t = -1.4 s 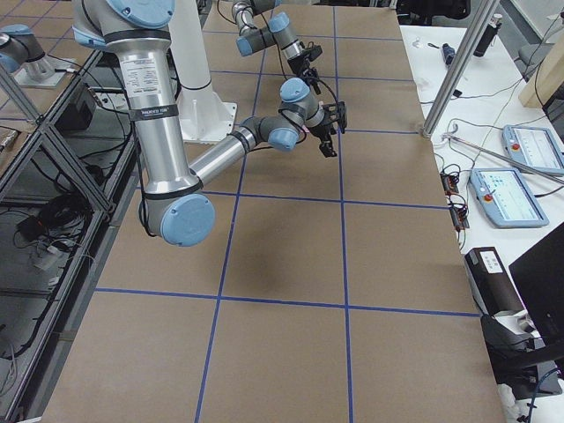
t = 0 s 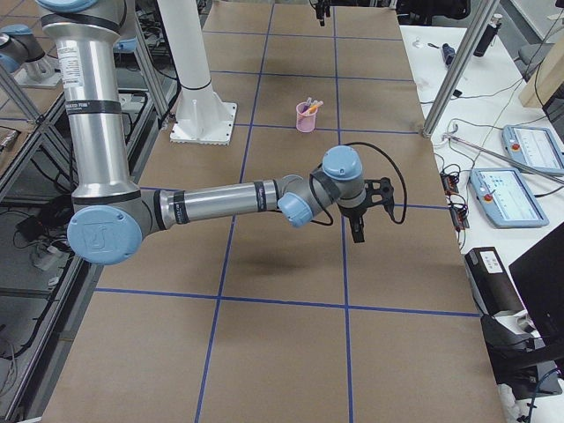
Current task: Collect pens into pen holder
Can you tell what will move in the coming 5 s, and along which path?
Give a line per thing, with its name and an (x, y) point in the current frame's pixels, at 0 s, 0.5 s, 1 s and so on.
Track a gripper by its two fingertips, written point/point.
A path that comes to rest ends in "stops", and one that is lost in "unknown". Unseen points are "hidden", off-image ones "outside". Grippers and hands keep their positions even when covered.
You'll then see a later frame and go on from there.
robot's left gripper: (328, 19)/(323, 28) (323, 4)/(319, 12) (319, 3)/(316, 10) (321, 2)/(317, 9) (322, 1)/(318, 9) (318, 3)/(315, 11) (316, 3)/(315, 10) (316, 2)/(314, 8) outside/(315, 6) outside/(310, 5) outside/(308, 4)
robot's right gripper: (357, 213)/(361, 239) (354, 255)/(359, 284) (344, 265)/(349, 295) (340, 263)/(346, 292) (336, 249)/(340, 277) (332, 244)/(337, 272) (328, 252)/(333, 280) (326, 254)/(330, 282) (327, 253)/(331, 281) (324, 254)/(328, 282) (322, 257)/(326, 285)

